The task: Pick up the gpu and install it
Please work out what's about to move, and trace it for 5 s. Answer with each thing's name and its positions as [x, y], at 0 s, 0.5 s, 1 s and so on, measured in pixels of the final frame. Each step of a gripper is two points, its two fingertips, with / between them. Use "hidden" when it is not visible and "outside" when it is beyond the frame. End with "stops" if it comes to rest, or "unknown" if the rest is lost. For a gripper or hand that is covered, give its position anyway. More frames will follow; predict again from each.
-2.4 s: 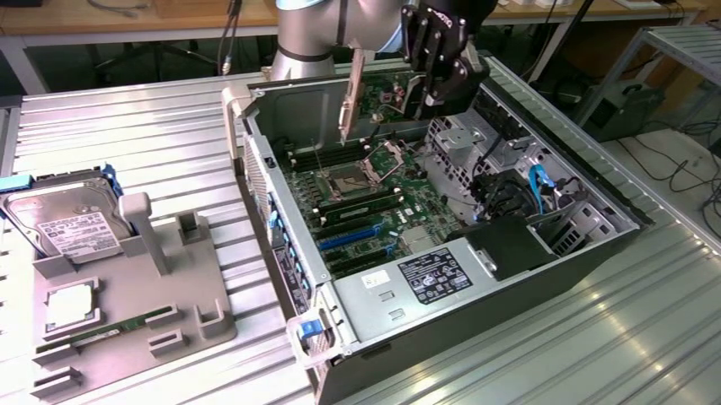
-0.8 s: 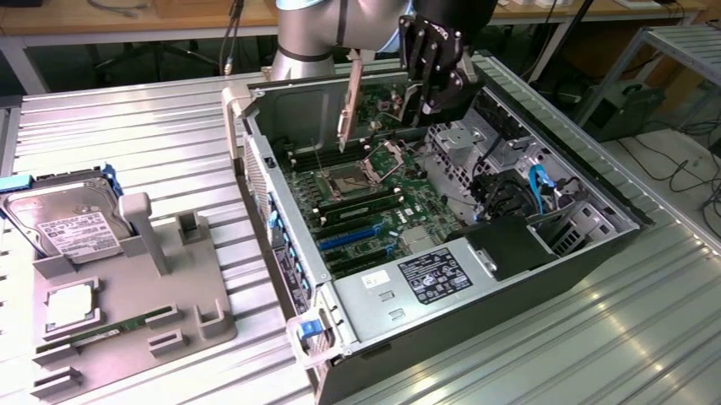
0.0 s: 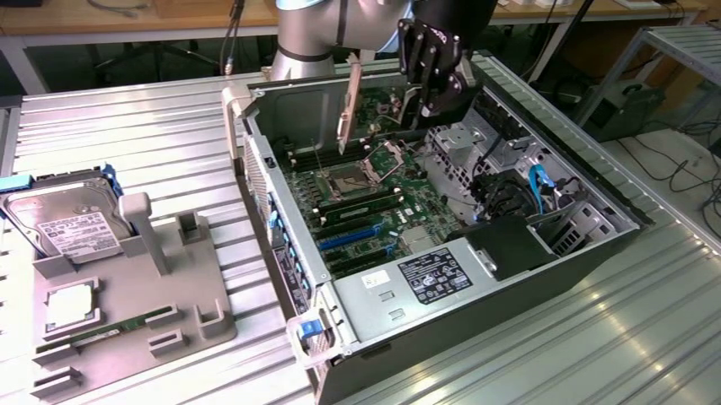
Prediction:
green graphics card with metal bracket: [404, 107] [403, 109] [402, 112] [402, 115] [401, 118] [400, 120] [400, 122] [399, 124] stops
gripper: [412, 118]/[419, 128] [411, 120]/[418, 130] [411, 122]/[418, 132] [410, 124]/[417, 134] [409, 127]/[416, 137] [408, 129]/[415, 139] [408, 130]/[415, 140] [408, 131]/[414, 141] stops

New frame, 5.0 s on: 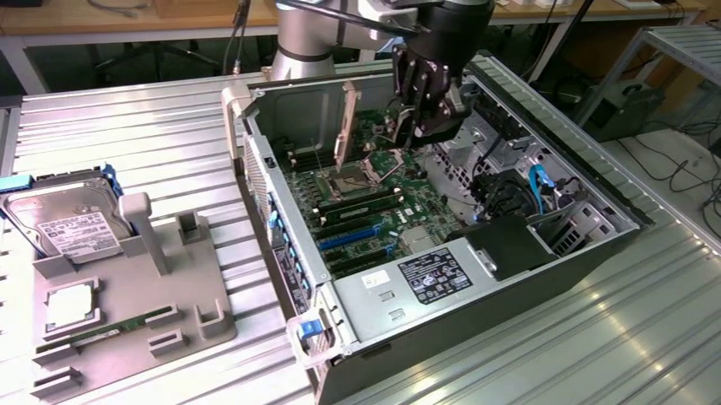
green graphics card with metal bracket: [398, 129] [397, 132] [396, 134] [395, 135] [395, 136] [395, 138] [394, 140] [394, 142] stops
gripper: [406, 136]/[413, 146] [405, 138]/[412, 148] [405, 140]/[411, 150] [404, 142]/[411, 152] [404, 143]/[410, 153] [403, 145]/[410, 155] [403, 146]/[409, 156] [402, 148]/[409, 157] stops

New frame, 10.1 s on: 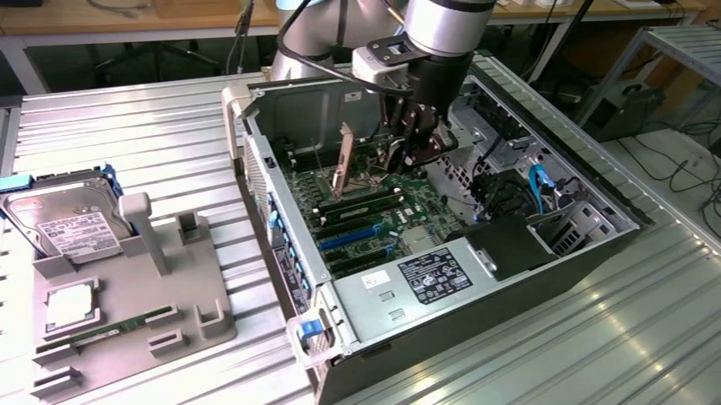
green graphics card with metal bracket: [390, 161] [386, 165] [383, 167] [380, 169] [376, 174] [372, 179] [369, 184] [364, 188] [362, 190] [359, 198] [355, 208]
gripper: [395, 163]/[402, 172] [393, 167]/[400, 177] [393, 168]/[399, 178] [387, 170]/[394, 180] [385, 175]/[391, 184] [382, 180]/[388, 189] [379, 184]/[384, 194] [376, 186]/[381, 196] [374, 188]/[379, 198] [374, 194]/[380, 204] [366, 208]/[371, 218]

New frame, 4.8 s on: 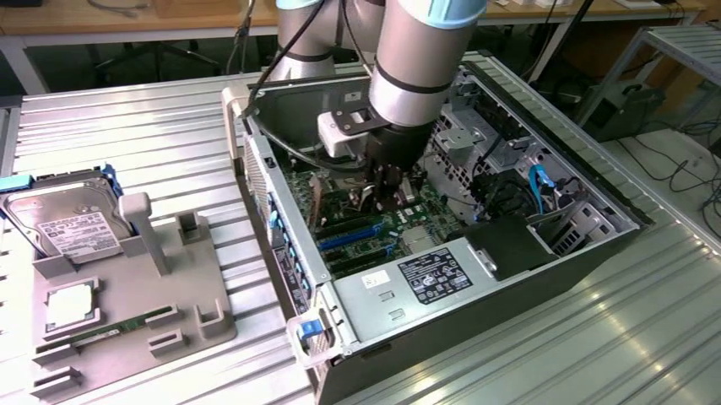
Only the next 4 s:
green graphics card with metal bracket: [357, 204] [352, 216] [349, 226] stops
gripper: [372, 200]/[378, 211] [361, 217]/[367, 227] [350, 229]/[356, 239] [348, 232]/[353, 242] [348, 232]/[353, 243] [350, 221]/[357, 236] [353, 211]/[360, 225] [356, 199]/[364, 214] [357, 200]/[363, 211]

